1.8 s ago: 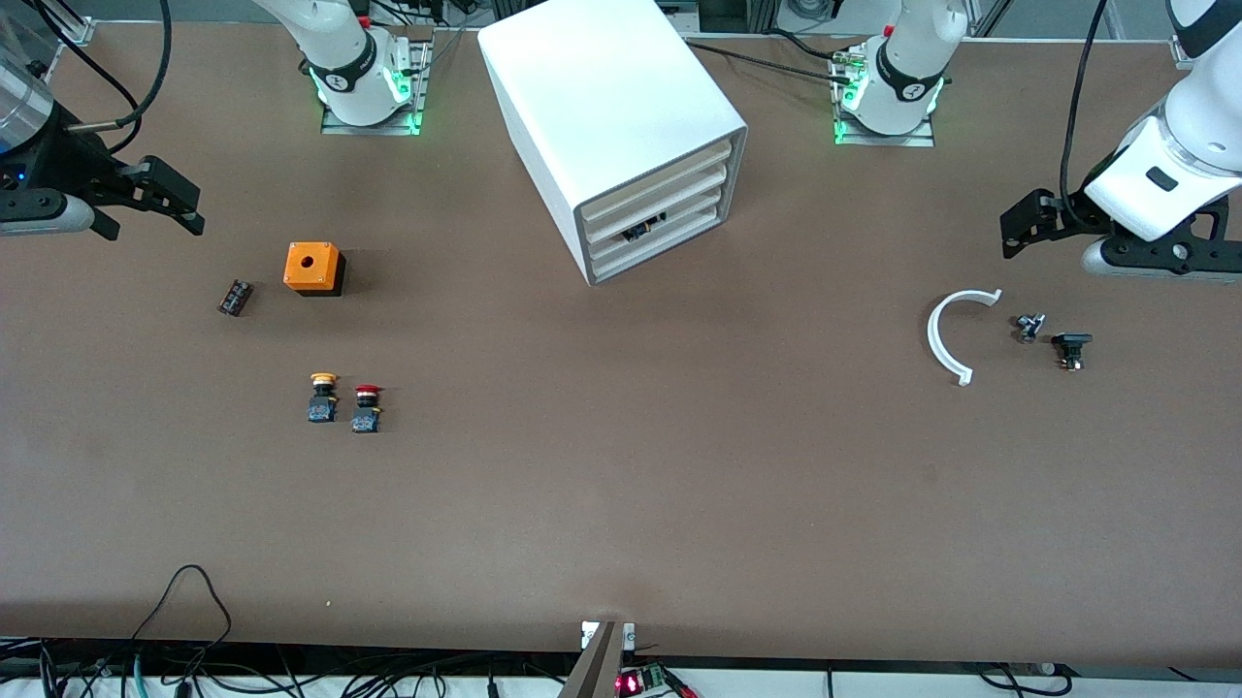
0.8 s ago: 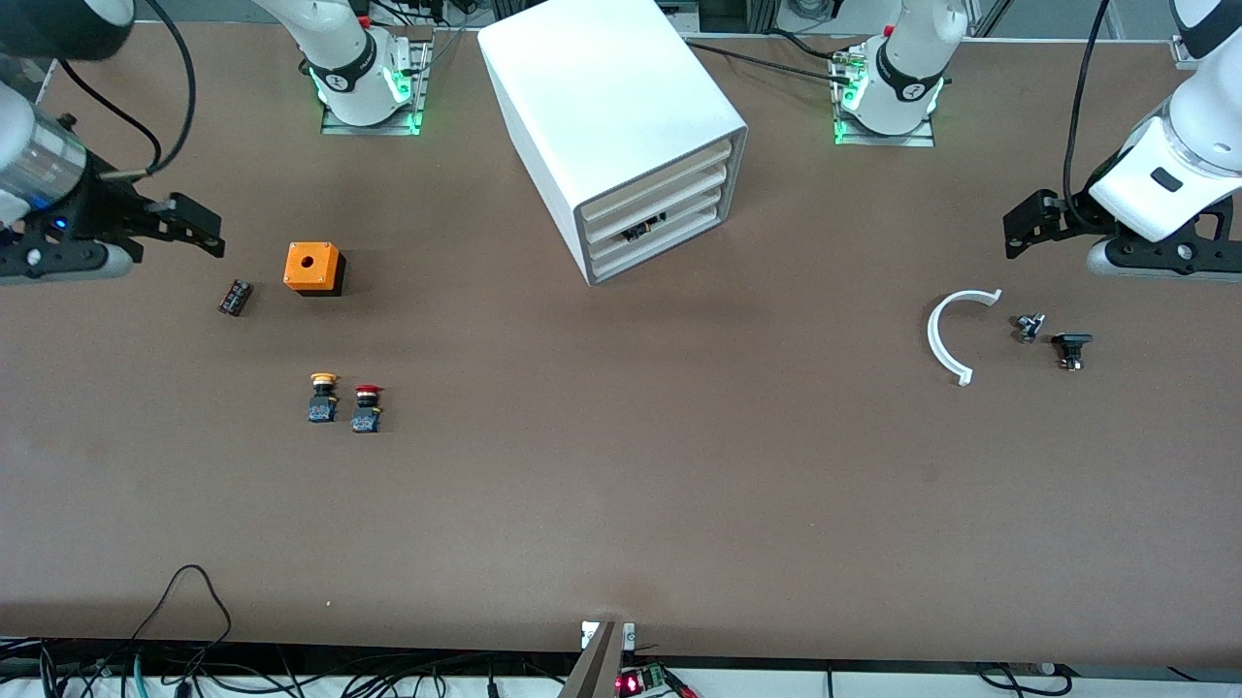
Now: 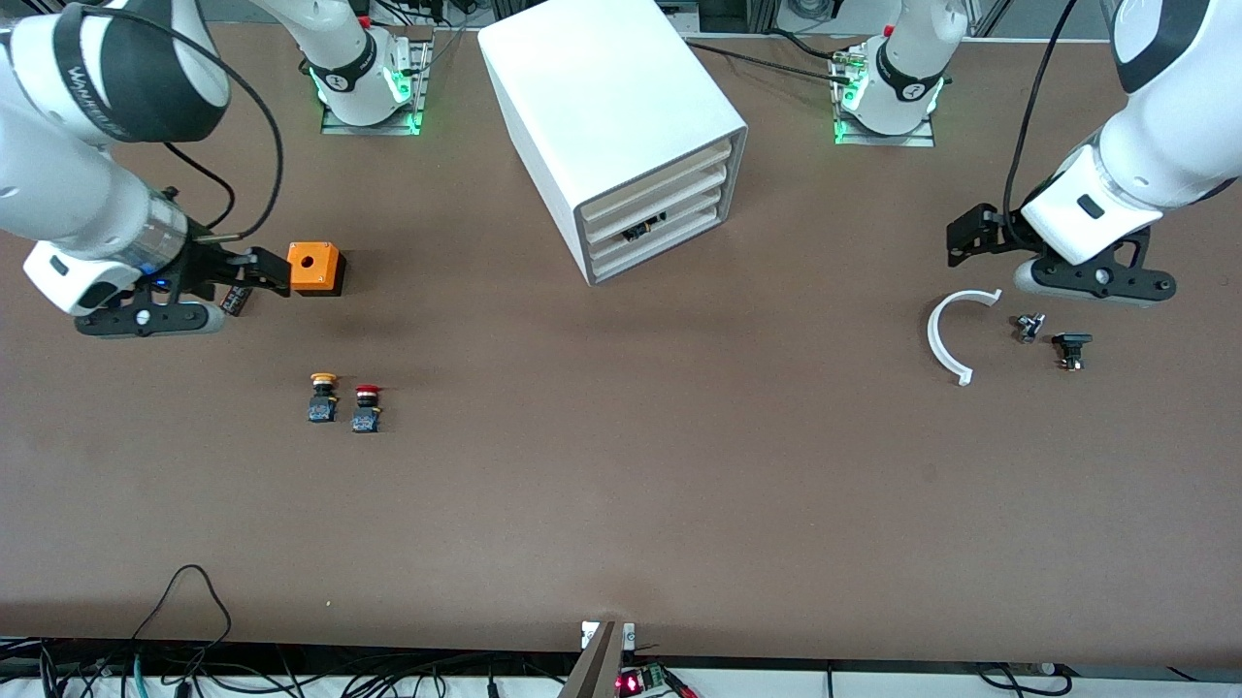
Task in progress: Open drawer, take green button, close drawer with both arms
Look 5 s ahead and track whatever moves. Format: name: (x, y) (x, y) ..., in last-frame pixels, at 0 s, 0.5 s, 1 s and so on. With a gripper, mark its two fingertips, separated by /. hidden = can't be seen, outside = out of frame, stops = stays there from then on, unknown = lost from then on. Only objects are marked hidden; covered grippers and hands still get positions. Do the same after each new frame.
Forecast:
white drawer: (627, 174) (627, 174) (627, 174) (627, 174) (627, 174) (627, 174) (627, 174) (627, 174) (627, 175) (642, 204) (658, 232)
robot's left gripper: (952, 259)/(1026, 269) (855, 263)/(914, 279) (794, 249)/(837, 284) (772, 246)/(799, 280) (744, 231)/(760, 265) (711, 211)/(722, 240) (697, 202)/(700, 225) (681, 204)/(682, 214) (679, 209)/(679, 214) (701, 253)/(702, 258) (713, 281)/(714, 286)
robot's right gripper: (214, 294)/(283, 291) (281, 293)/(349, 297) (326, 283)/(391, 296) (374, 272)/(433, 295) (417, 269)/(475, 296) (475, 266)/(533, 294) (527, 268)/(581, 299) (560, 267)/(611, 303) (589, 275)/(636, 316) (624, 276)/(666, 318) (654, 271)/(694, 310)

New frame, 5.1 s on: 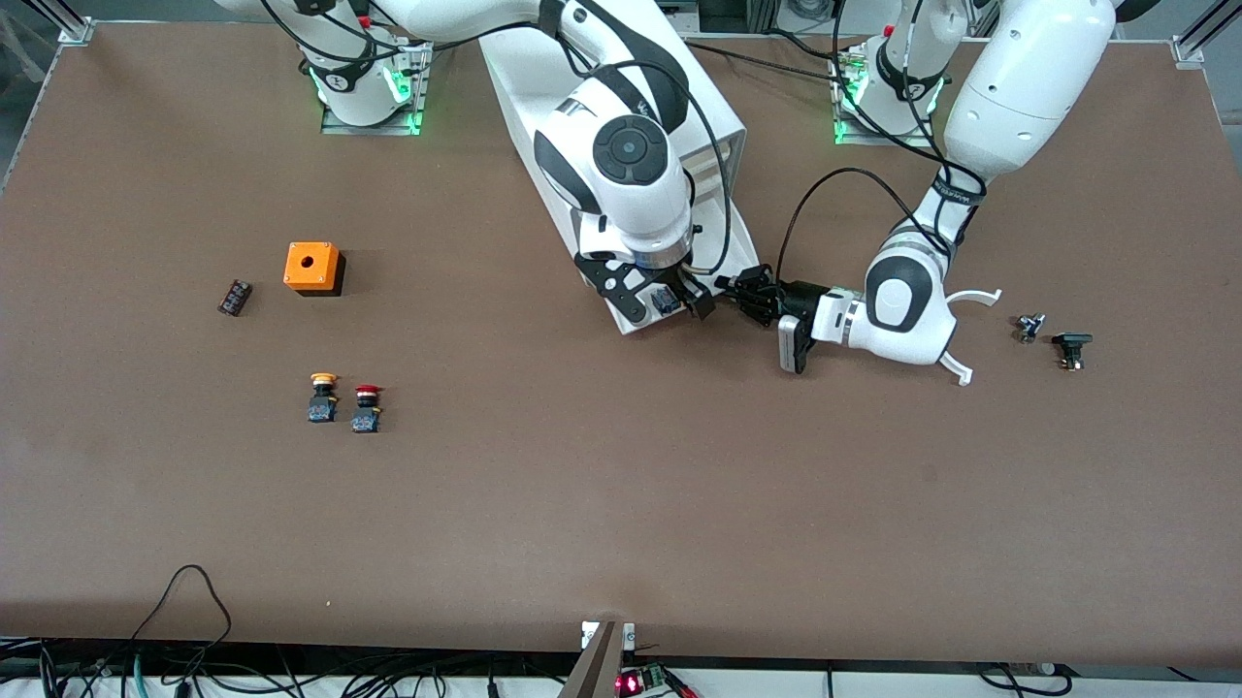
white drawer: (660, 237) (662, 239) (662, 239) (662, 239) (662, 239) (662, 239) (662, 239) (652, 221) (634, 188) (627, 174) (627, 174)
green push button: (662, 295) (664, 297) (664, 297) (664, 297) (661, 298) (620, 321) (561, 344) (487, 368) (421, 393) (405, 402) (410, 404)
robot's left gripper: (714, 283)/(715, 288) (727, 294)/(733, 320) (766, 287)/(778, 320) (794, 278)/(829, 301) (814, 287)/(872, 293) (787, 334)/(842, 321) (719, 325)/(765, 309) (687, 297)/(731, 278) (654, 261)/(699, 244) (640, 244)/(685, 227) (648, 250)/(693, 232)
robot's right gripper: (654, 272)/(694, 311) (647, 285)/(686, 320) (653, 285)/(690, 318) (665, 292)/(682, 307) (664, 294)/(682, 309) (618, 317)/(639, 330) (528, 354)/(554, 359) (456, 391)/(483, 388) (384, 420)/(408, 415) (388, 417)/(411, 413) (379, 418)/(420, 413)

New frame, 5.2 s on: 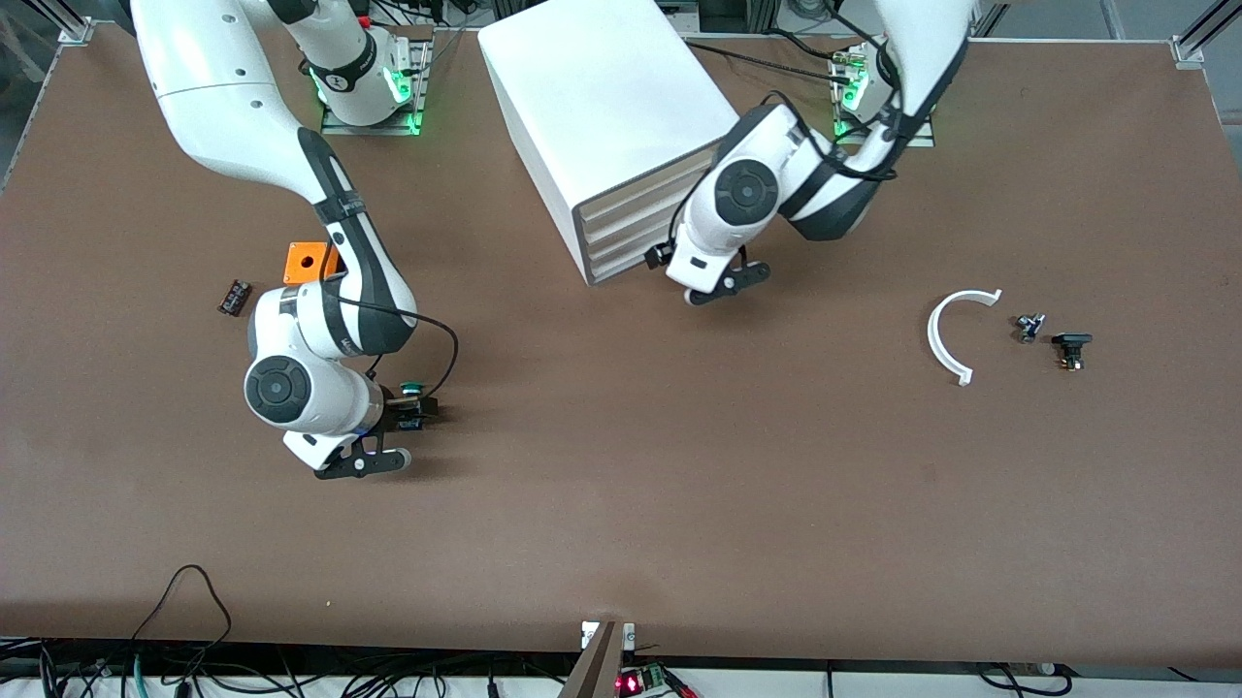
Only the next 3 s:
robot's left gripper: (661, 259)/(709, 240) (749, 287)/(808, 280) (909, 300)/(979, 313) (1003, 262)/(1084, 275) (1015, 253)/(1094, 262) stops
robot's right gripper: (372, 420)/(425, 413) (322, 404)/(382, 398) (278, 349)/(342, 344) (240, 293)/(309, 286) (200, 267)/(270, 264) (183, 261)/(256, 262) (173, 264)/(247, 269)

